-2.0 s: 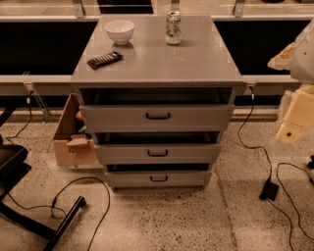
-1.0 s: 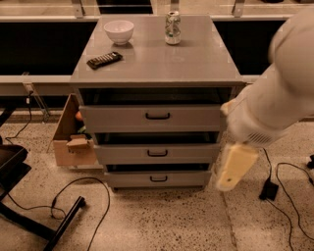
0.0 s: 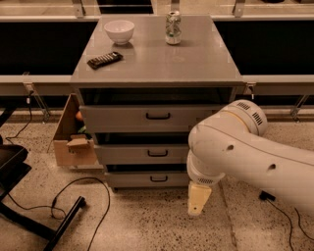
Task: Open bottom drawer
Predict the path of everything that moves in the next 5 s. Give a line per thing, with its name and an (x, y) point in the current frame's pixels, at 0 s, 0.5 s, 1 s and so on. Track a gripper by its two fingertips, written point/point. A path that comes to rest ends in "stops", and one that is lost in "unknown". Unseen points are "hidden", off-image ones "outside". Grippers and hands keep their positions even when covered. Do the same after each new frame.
white robot gripper with yellow fingers: (193, 214)/(192, 146) (192, 214)/(191, 148) (197, 219)/(192, 159) (203, 222)/(197, 171) (204, 221)/(200, 177) (201, 218)/(198, 176) (196, 216)/(193, 174) (189, 211)/(187, 173) (184, 208)/(183, 172) (180, 205)/(179, 171) (177, 203)/(176, 170)

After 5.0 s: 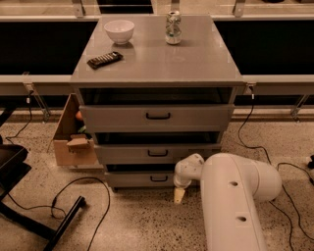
white robot gripper with yellow fingers: (177, 203)/(176, 170) (176, 201)/(175, 169) (176, 199)/(175, 167) (175, 198)/(174, 167) (173, 198)/(173, 167) (172, 190)/(172, 173) (173, 182)/(173, 178) (173, 185)/(173, 179) (172, 187)/(173, 179) (172, 191)/(173, 177) (172, 200)/(172, 169)

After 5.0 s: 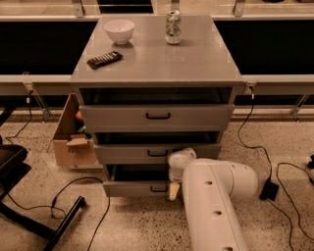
white robot gripper with yellow fingers: (172, 200)/(172, 169) (174, 203)/(174, 176) (175, 202)/(174, 183) (174, 197)/(173, 188) (175, 198)/(174, 189) (176, 201)/(176, 188) (178, 204)/(177, 186) (176, 207)/(175, 185) (173, 209)/(172, 183) stops

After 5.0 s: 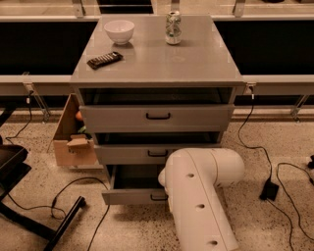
grey bottom drawer with black handle: (158, 185) (158, 186) (158, 188) (159, 191) (159, 192) (159, 193) (159, 193) stops
white robot gripper with yellow fingers: (172, 211)/(171, 182) (171, 206)/(171, 188) (173, 200)/(173, 196) (175, 208)/(174, 201) (178, 211)/(177, 203) (177, 212)/(177, 204) (179, 213)/(178, 205) (178, 214)/(178, 207) (179, 215)/(178, 207) stops

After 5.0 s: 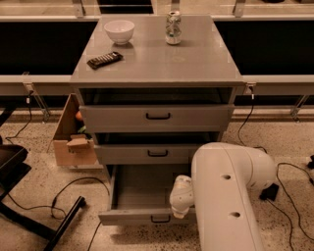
white robot gripper with yellow fingers: (179, 217)/(179, 209) (180, 215)/(179, 210) (180, 216)/(179, 211) (179, 219)/(179, 210) (178, 228)/(179, 206) (177, 233)/(179, 201) (179, 238)/(180, 206) (181, 234)/(181, 215) (183, 223)/(183, 218) stops

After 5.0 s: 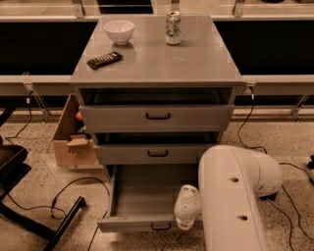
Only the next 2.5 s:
white robot gripper with yellow fingers: (184, 221)/(184, 217) (184, 221)/(184, 216) (184, 221)/(184, 216) (184, 227)/(184, 213) (182, 246)/(184, 205) (188, 244)/(188, 202)

